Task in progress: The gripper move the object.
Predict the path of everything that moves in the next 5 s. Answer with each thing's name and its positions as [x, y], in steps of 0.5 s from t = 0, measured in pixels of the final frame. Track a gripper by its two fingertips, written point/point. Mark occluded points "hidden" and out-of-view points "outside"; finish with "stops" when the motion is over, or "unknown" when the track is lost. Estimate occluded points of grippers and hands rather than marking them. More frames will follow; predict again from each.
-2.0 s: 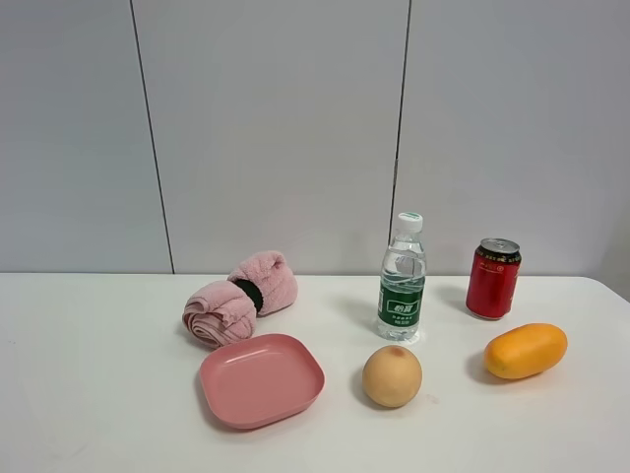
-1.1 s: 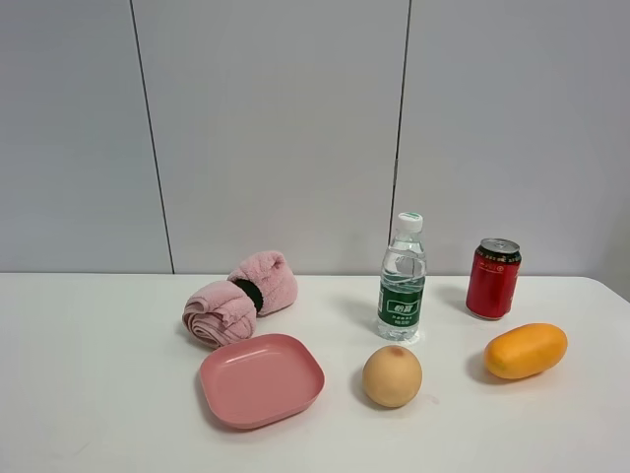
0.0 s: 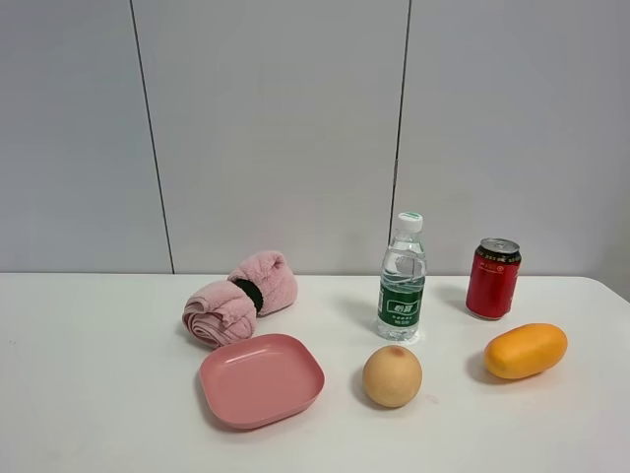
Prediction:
red drink can: [493, 279] [493, 279] [493, 279] [493, 279] [493, 279] [493, 279] [494, 278] [497, 275] [506, 195] [380, 81] [205, 197]
black robot gripper: outside outside outside [495, 223]/[571, 222] [477, 243]/[546, 242] [468, 260]/[533, 257] [463, 271]/[524, 268] [469, 266]/[525, 263] [476, 182]/[536, 179] [342, 62]/[416, 48] [162, 192]/[234, 168]

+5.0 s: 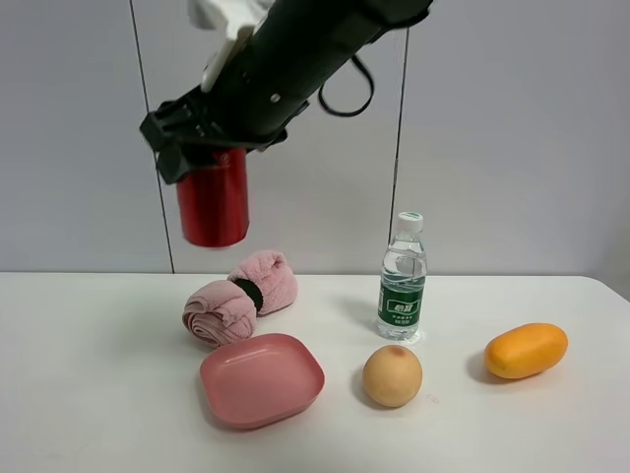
red drink can: [212, 187] [140, 299] [136, 360] stops
black robot gripper: [169, 181]/[242, 158] [96, 302]/[164, 271] [98, 368]/[160, 333] [89, 352]/[154, 313] [54, 291]/[126, 246] outside outside outside outside outside outside

